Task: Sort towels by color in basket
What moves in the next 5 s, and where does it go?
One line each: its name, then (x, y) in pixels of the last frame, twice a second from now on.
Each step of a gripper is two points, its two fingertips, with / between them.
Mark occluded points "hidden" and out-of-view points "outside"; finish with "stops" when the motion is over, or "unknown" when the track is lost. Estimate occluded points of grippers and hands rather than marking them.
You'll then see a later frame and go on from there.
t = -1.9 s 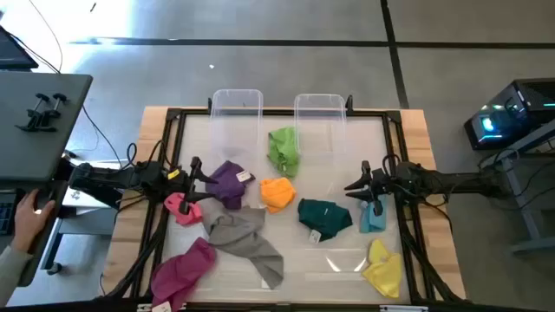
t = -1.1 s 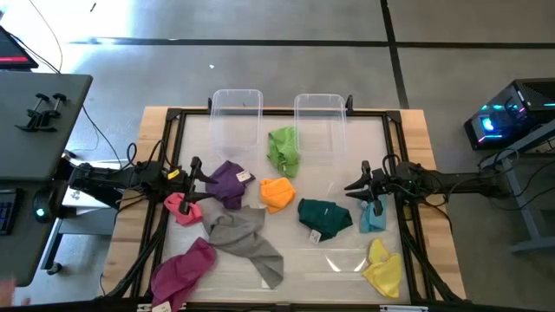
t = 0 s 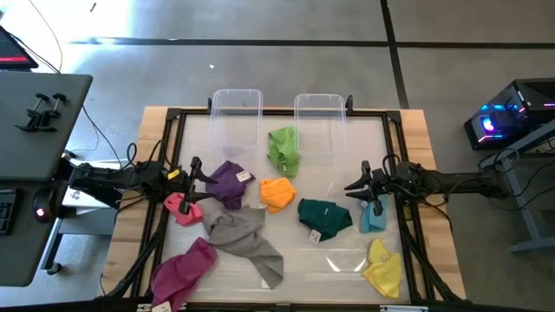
purple towel: (229, 184) (229, 184) (229, 184) (229, 184) (234, 184) (238, 184) (240, 172) (238, 142) (236, 112) (242, 122) (240, 128)
robot's left gripper: (219, 184)/(216, 195) (219, 180)/(217, 190) (220, 186)/(217, 197) (224, 183)/(225, 193) (220, 179)/(224, 188) (227, 188)/(227, 189) (238, 179)/(238, 180) (223, 126)/(223, 126) (232, 112)/(232, 112) (236, 114)/(239, 118) (245, 108)/(252, 118)

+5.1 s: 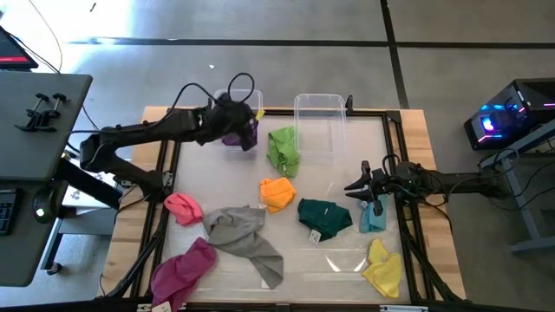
gray towel: (245, 241) (245, 241) (245, 241) (245, 241) (245, 242) (247, 225) (248, 152) (244, 116) (242, 115) (242, 120) (240, 123)
robot's left gripper: (249, 113)/(255, 123) (266, 186)/(266, 199) (256, 229)/(256, 242) (249, 228)/(255, 239) (245, 232)/(249, 242) (257, 223)/(258, 224) (248, 133)/(249, 133) (235, 101)/(235, 101) (223, 108)/(227, 110) (230, 100)/(237, 104) (260, 107)/(265, 111)

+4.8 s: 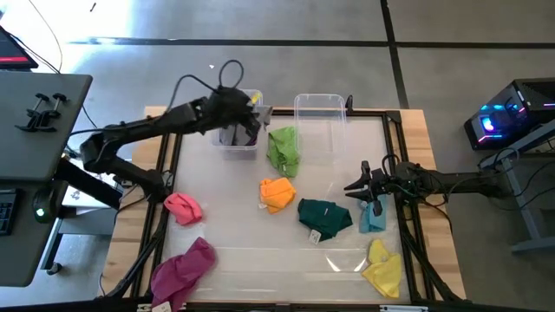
magenta towel: (181, 274) (181, 274) (181, 274) (181, 274) (181, 274) (181, 274) (181, 274) (181, 274) (182, 274) (186, 274) (228, 233)
robot's left gripper: (252, 108)/(258, 113) (263, 110)/(268, 116) (263, 112)/(264, 112) (237, 110)/(237, 110) (234, 119)/(235, 119) (235, 104)/(242, 110) (267, 186)/(268, 195) (221, 262)/(225, 269) (185, 262)/(194, 265) (194, 260)/(202, 264) (242, 232)/(243, 234)

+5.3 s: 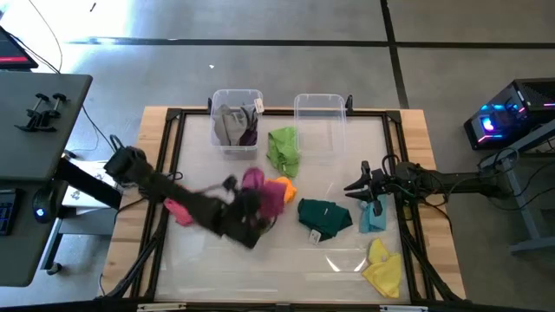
magenta towel: (262, 195) (218, 100) (251, 98) (249, 107) (249, 112) (247, 116) (247, 118) (247, 119) (244, 121) stops
robot's left gripper: (263, 184)/(264, 185) (221, 92)/(223, 93) (254, 91)/(255, 92) (232, 114)/(233, 114) (230, 118)/(233, 120) (227, 118)/(231, 120) (209, 117)/(218, 120) (246, 109)/(252, 116) (236, 110)/(243, 115) (234, 116)/(241, 120) (235, 112)/(242, 116)

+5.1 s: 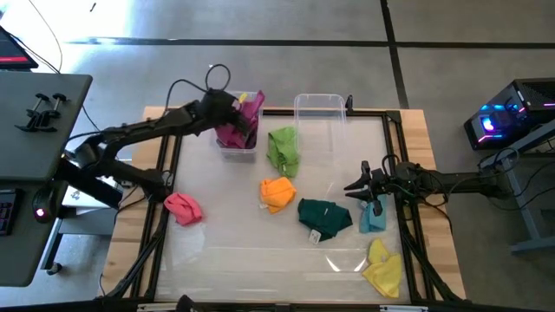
robot's left gripper: (235, 108)/(242, 113) (251, 110)/(258, 117) (253, 101)/(260, 105) (256, 103)/(261, 107) (259, 99)/(259, 99) (249, 112)/(249, 112) (241, 117)/(243, 119) (253, 121)/(257, 127) (264, 150)/(267, 158) (268, 165)/(270, 172) (267, 163)/(269, 170)
robot's right gripper: (345, 194)/(344, 190) (345, 194)/(344, 190) (345, 195)/(344, 190) (345, 195)/(344, 190) (345, 194)/(344, 190) (345, 194)/(344, 190) (345, 195)/(344, 190) (345, 195)/(344, 190) (346, 193)/(344, 189) (353, 193)/(351, 189) (353, 204)/(354, 200)

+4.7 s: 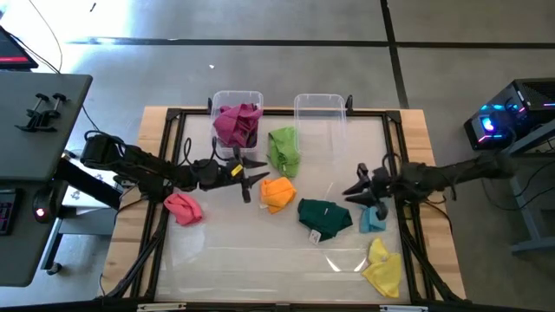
light blue towel: (373, 214) (373, 214) (373, 214) (366, 204) (344, 141) (325, 120) (318, 135) stops
robot's left gripper: (268, 165)/(270, 172) (267, 164)/(269, 171) (267, 164)/(269, 171) (267, 164)/(269, 171) (267, 164)/(269, 171) (267, 164)/(269, 171) (267, 164)/(269, 172) (268, 179)/(269, 187) (270, 185)/(270, 193) stops
robot's right gripper: (344, 199)/(343, 194) (363, 215)/(365, 210) (371, 214)/(378, 206) (367, 204)/(367, 204) (351, 144)/(352, 143) (335, 120)/(337, 117) (330, 129)/(334, 122) (322, 182)/(325, 173) (318, 218)/(320, 209) (321, 220)/(323, 212) (320, 219)/(322, 207)

